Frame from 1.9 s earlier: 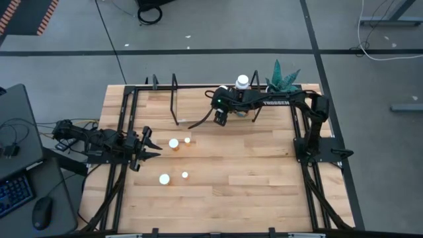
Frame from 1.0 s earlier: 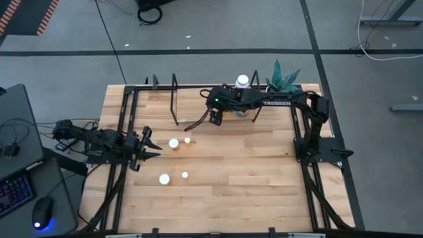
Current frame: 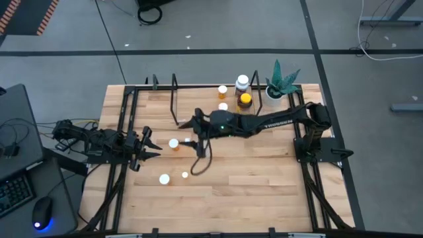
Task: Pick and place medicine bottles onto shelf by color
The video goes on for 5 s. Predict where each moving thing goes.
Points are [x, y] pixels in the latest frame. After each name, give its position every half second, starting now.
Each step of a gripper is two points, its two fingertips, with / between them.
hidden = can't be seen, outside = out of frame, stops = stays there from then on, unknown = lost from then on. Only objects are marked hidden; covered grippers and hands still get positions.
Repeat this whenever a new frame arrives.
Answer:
robot's right gripper: [179, 143]/[179, 128] [172, 136]/[172, 120] [169, 147]/[169, 132] [176, 148]/[176, 135] [184, 143]/[184, 131] [185, 146]/[185, 134] [187, 149]/[187, 137] [186, 148]/[186, 138] [187, 144]/[187, 137] [186, 143]/[187, 137] [187, 135]/[188, 130]

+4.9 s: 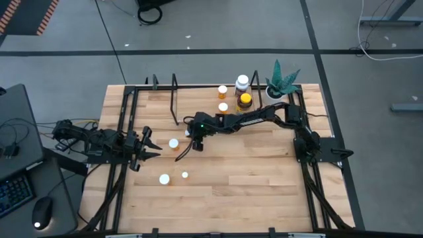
small orange pill bottle: [188, 134] hidden hidden hidden hidden hidden hidden hidden hidden hidden [209, 93]
robot's right gripper: [187, 137]/[187, 133] [190, 120]/[191, 115] [197, 102]/[199, 98] [204, 93]/[207, 89] [207, 92]/[210, 89] [206, 94]/[209, 91] [206, 95]/[209, 90] [206, 97]/[210, 91] [204, 96]/[210, 87] [192, 117]/[194, 106] [192, 160]/[189, 148]

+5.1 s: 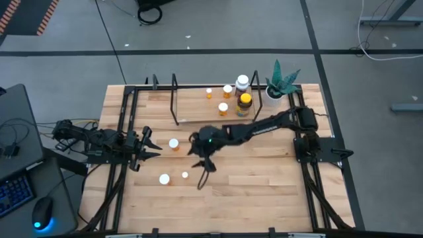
robot's right gripper: [192, 167]/[188, 154] [190, 181]/[186, 168] [189, 182]/[186, 169] [184, 186]/[181, 173] [182, 182]/[180, 173] [181, 177]/[180, 171] [182, 169]/[181, 165] [187, 146]/[187, 141] [201, 113]/[202, 108] [202, 115]/[204, 111] [203, 110]/[205, 106]

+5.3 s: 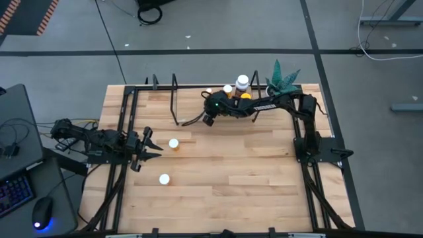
robot's left gripper: [163, 150]/[161, 155] [163, 150]/[161, 155] [163, 150]/[161, 155] [163, 150]/[161, 155] [163, 150]/[161, 155] [163, 150]/[161, 155] [163, 150]/[161, 155] [163, 150]/[161, 155] [163, 150]/[161, 155] [161, 147]/[159, 152] [163, 133]/[162, 137]
robot's right gripper: [204, 109]/[206, 105] [204, 110]/[208, 104] [205, 106]/[210, 98] [217, 110]/[221, 101] [246, 123]/[246, 114] [265, 119]/[265, 115] [268, 117]/[268, 115] [268, 120]/[268, 118] [267, 125]/[267, 123] stops

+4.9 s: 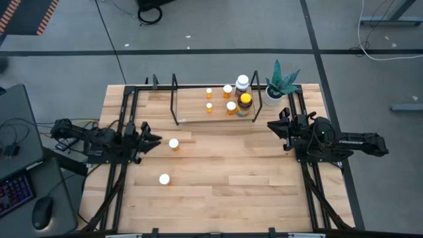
large orange pill bottle: [174, 145] [174, 145] [174, 145] [174, 145] [174, 145] [174, 145] [182, 140] [190, 125] [196, 109] hidden [192, 94]
robot's left gripper: [162, 138]/[161, 142] [168, 137]/[169, 141] [165, 140]/[169, 150] [167, 143]/[172, 152] [175, 140]/[179, 150] [174, 142]/[176, 149] [180, 140]/[182, 147] [192, 123]/[194, 131] [193, 102]/[196, 109] [191, 92]/[194, 98] [189, 90]/[193, 100]

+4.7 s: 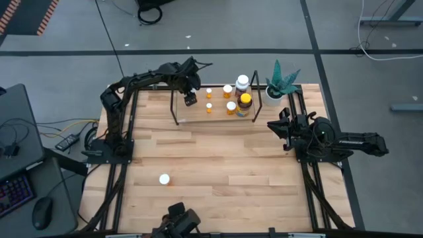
robot's left gripper: [190, 91]/[193, 99] [189, 89]/[193, 100] [189, 73]/[194, 86] [182, 106]/[183, 118] [171, 149]/[169, 161] [155, 167]/[154, 180] [160, 174]/[160, 188] [167, 177]/[167, 190] [168, 177]/[168, 186] [182, 152]/[182, 161] [190, 110]/[191, 118]

